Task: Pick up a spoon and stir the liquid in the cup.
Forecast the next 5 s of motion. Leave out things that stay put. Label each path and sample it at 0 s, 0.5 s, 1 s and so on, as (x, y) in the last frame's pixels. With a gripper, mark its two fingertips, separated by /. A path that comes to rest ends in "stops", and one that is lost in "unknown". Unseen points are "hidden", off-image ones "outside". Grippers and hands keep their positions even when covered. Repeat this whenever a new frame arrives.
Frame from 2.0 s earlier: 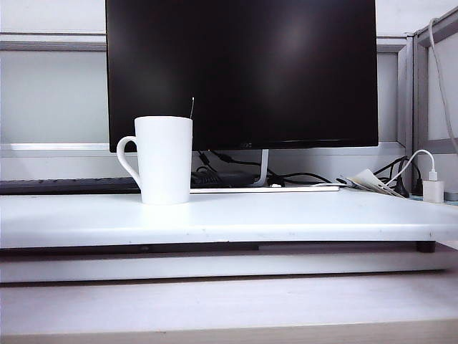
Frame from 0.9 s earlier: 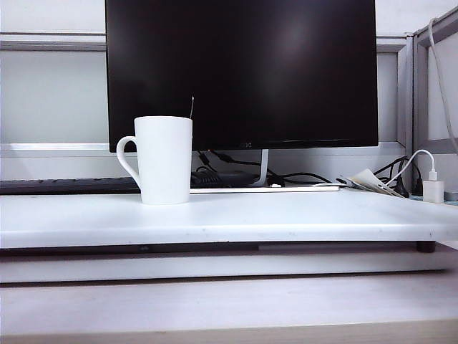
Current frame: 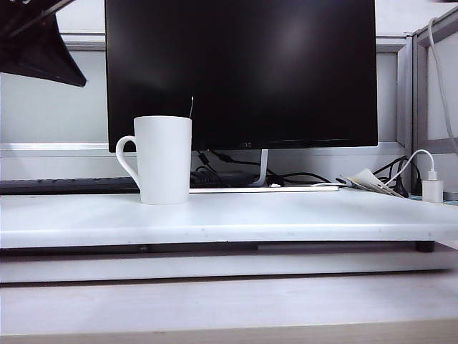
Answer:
metal spoon: (180, 149) (180, 149) (180, 149) (180, 149) (176, 143) (158, 128) (180, 140) (183, 134) (179, 142) (159, 135) (154, 132)
robot's left gripper: (85, 86)/(85, 86) (85, 79)/(85, 79) (86, 74)/(86, 74) (87, 74)/(87, 74) (91, 73)/(91, 73) stops
robot's right gripper: outside (219, 38)/(232, 49) (159, 79)/(198, 99) (162, 102)/(195, 112) (178, 97)/(181, 98) (155, 77)/(157, 78) (165, 80)/(168, 81) (177, 88)/(180, 88) (169, 95)/(172, 95) (148, 90)/(151, 91) (148, 86)/(150, 87)

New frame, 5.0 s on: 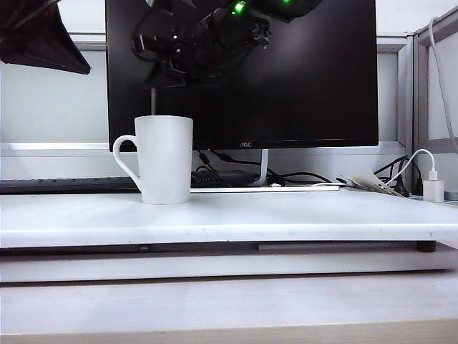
metal spoon: (154, 132) (179, 133) (162, 132) (159, 128) (173, 142) (178, 147) (163, 134) (164, 134) (154, 130) (159, 135) (170, 142)
robot's left gripper: (91, 73)/(91, 73) (91, 73)/(91, 73) (91, 73)/(91, 73) (91, 72)/(91, 72) (91, 72)/(91, 72) (95, 70)/(95, 70) (107, 54)/(107, 54) (115, 37)/(115, 37) (113, 46)/(113, 46) stops
robot's right gripper: (147, 86)/(149, 86) (172, 89)/(175, 90) (171, 97)/(173, 98) (147, 77)/(149, 78) (152, 93)/(154, 94) (171, 106)/(173, 106) (178, 96)/(180, 96) (159, 98)/(161, 98) (146, 83)/(148, 84) (156, 83)/(158, 84) (166, 90)/(168, 90)

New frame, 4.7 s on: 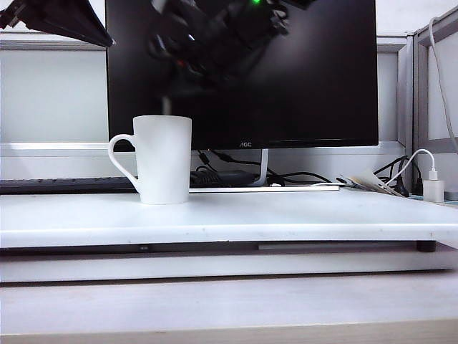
metal spoon: (166, 140) (174, 144) (173, 144) (161, 139) (163, 142) (172, 148) (163, 146) (159, 145) (162, 146) (165, 146) (174, 141)
robot's right gripper: (155, 93)/(157, 94) (147, 89)/(149, 89) (164, 91)/(167, 91) (169, 100)/(171, 101) (146, 95)/(149, 95) (151, 90)/(153, 91) (168, 103)/(170, 103) (167, 111)/(169, 112) (135, 100)/(137, 101) (165, 111)/(167, 112) (150, 89)/(152, 90)

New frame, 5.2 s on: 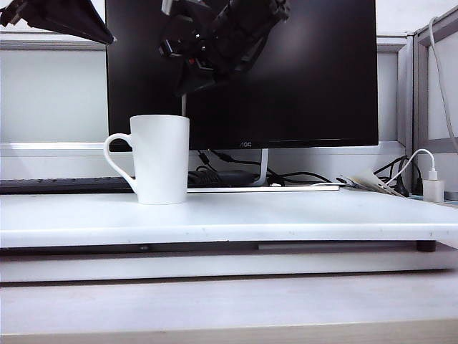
metal spoon: (180, 138) (181, 140) (165, 122) (172, 129) (167, 140) (151, 147) (145, 146) stops
robot's left gripper: (114, 44)/(114, 44) (115, 42)/(115, 42) (115, 43)/(115, 43) (115, 42)/(115, 42) (115, 43)/(115, 43) (114, 44)/(114, 44) outside outside outside outside outside
robot's right gripper: (173, 92)/(175, 93) (164, 92)/(167, 93) (140, 73)/(142, 73) (151, 75)/(153, 76) (165, 95)/(170, 96) (163, 40)/(185, 45) outside outside outside outside/(378, 1) outside/(378, 2)

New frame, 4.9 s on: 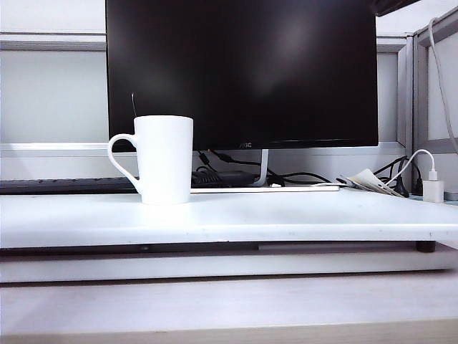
robot's right gripper: outside/(378, 2) outside/(378, 2) (376, 0)/(378, 2) (376, 0)/(378, 2) (376, 0)/(378, 2) (376, 0)/(378, 2) (392, 5)/(395, 6) outside outside outside outside

